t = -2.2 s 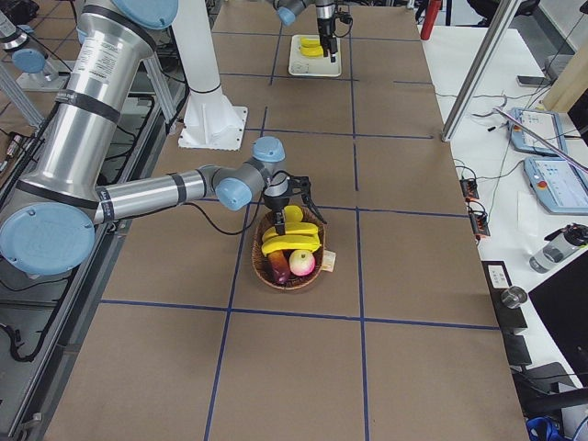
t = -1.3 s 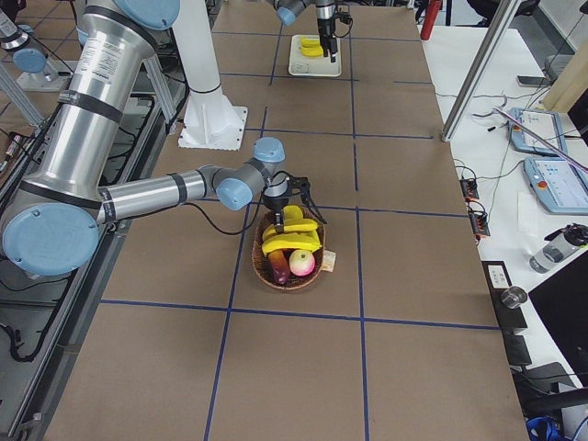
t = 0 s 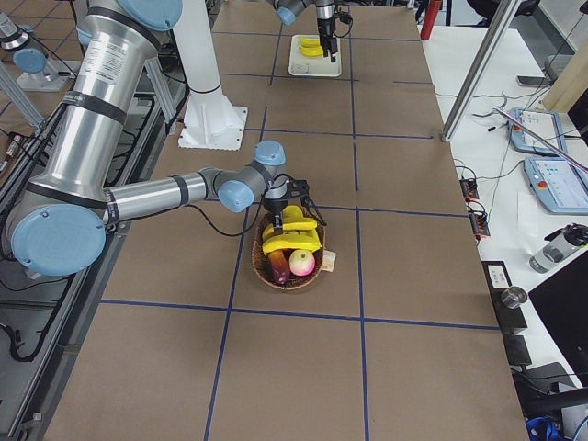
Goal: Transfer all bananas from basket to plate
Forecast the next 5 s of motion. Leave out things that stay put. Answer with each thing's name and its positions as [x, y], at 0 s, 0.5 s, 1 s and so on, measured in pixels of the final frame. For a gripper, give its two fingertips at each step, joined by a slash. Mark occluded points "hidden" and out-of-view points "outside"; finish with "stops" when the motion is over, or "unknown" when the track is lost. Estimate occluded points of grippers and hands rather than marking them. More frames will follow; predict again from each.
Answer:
yellow banana: [290, 225] [293, 212] [296, 198] [301, 175] [307, 141] [313, 108] [314, 87] [310, 83] [307, 79] [309, 73] [316, 66]
robot's left gripper: [326, 58]/[333, 63] [326, 58]/[333, 63] [326, 58]/[333, 63] [326, 58]/[333, 63] [328, 66]/[334, 69] [324, 70]/[331, 65] [315, 73]/[323, 67] [307, 81]/[314, 74] [306, 83]/[312, 77] [307, 83]/[309, 81] [315, 81]/[318, 79]
robot's right gripper: [278, 222]/[279, 235] [278, 223]/[280, 233] [281, 203]/[282, 213] [294, 167]/[294, 178] [312, 130]/[312, 141] [308, 96]/[308, 106] [296, 82]/[297, 92] [291, 76]/[292, 86] [290, 75]/[291, 85] [289, 71]/[291, 86] [289, 63]/[291, 87]

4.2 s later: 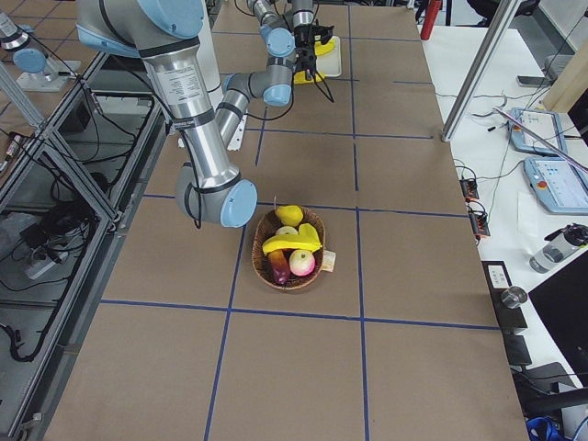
yellow banana: [305, 77] [312, 70] [319, 63] [326, 56] [321, 53] [318, 54] [316, 57] stops
robot's left gripper: [307, 83]/[310, 80] [307, 83]/[310, 80] [323, 77]/[326, 77] [332, 59]/[334, 62] [322, 54]/[324, 57] [323, 54]/[325, 57] [322, 51]/[328, 60] [325, 47]/[330, 55] [327, 48]/[334, 55] [322, 59]/[329, 64] [319, 62]/[327, 68]
robot's right gripper: [290, 75]/[291, 85] [288, 65]/[290, 87] [290, 63]/[292, 87] [297, 70]/[298, 94] [302, 76]/[302, 100] [303, 76]/[302, 100] [307, 83]/[306, 107] [313, 120]/[309, 144] [296, 179]/[295, 202] [287, 219]/[287, 241] [282, 233]/[282, 254]

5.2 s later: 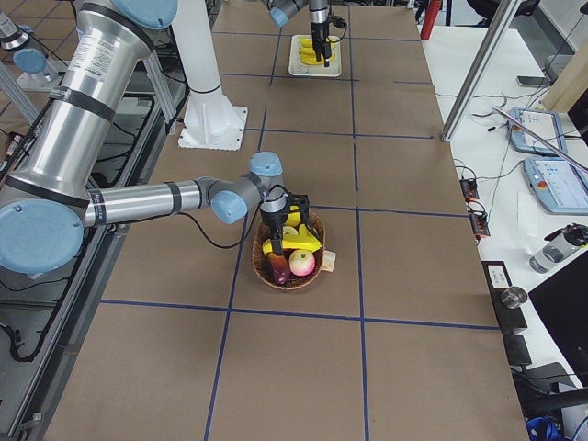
yellow banana: [291, 243] [292, 242] [292, 241] [305, 211] [322, 172] [339, 133] [326, 113] [312, 94] [304, 83] stops
robot's left gripper: [319, 62]/[327, 68] [319, 62]/[327, 68] [319, 62]/[327, 68] [319, 62]/[327, 68] [321, 64]/[328, 69] [320, 69]/[327, 71] [320, 74]/[328, 70] [320, 73]/[328, 68] [312, 80]/[319, 75] [301, 88]/[307, 84] [302, 90]/[305, 88]
robot's right gripper: [280, 233]/[280, 254] [277, 232]/[276, 252] [277, 239]/[276, 248] [279, 217]/[278, 226] [300, 179]/[301, 190] [318, 130]/[319, 140] [312, 90]/[312, 100] [290, 81]/[290, 90] [285, 80]/[286, 89] stops

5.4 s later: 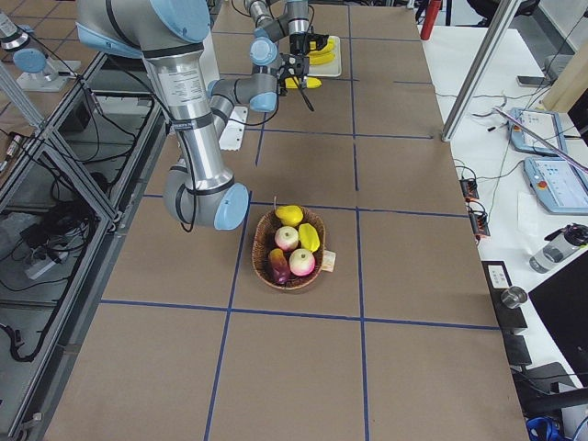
yellow banana: [302, 83] [304, 82] [314, 73] [322, 65] stops
robot's left gripper: [302, 90]/[305, 89] [314, 88]/[316, 88] [325, 74]/[328, 76] [325, 61]/[328, 64] [324, 60]/[326, 63] [322, 60]/[324, 64] [324, 48]/[329, 58] [336, 21]/[339, 31] outside/[342, 6] outside outside
robot's right gripper: [285, 69]/[285, 92] [286, 66]/[286, 90] [295, 72]/[294, 96] [309, 94]/[308, 118] [331, 134]/[334, 157] [338, 160]/[345, 182] [342, 178]/[350, 202] [350, 224]/[361, 252] [341, 265]/[348, 299] [338, 279]/[344, 314] [334, 290]/[338, 324]

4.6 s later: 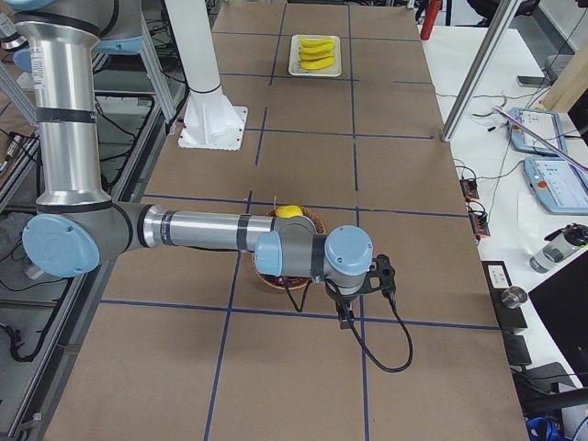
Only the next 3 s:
robot's right gripper: [337, 283]/[343, 318] [333, 290]/[338, 325] [330, 294]/[333, 329] [329, 295]/[331, 330] [333, 291]/[333, 326] stops

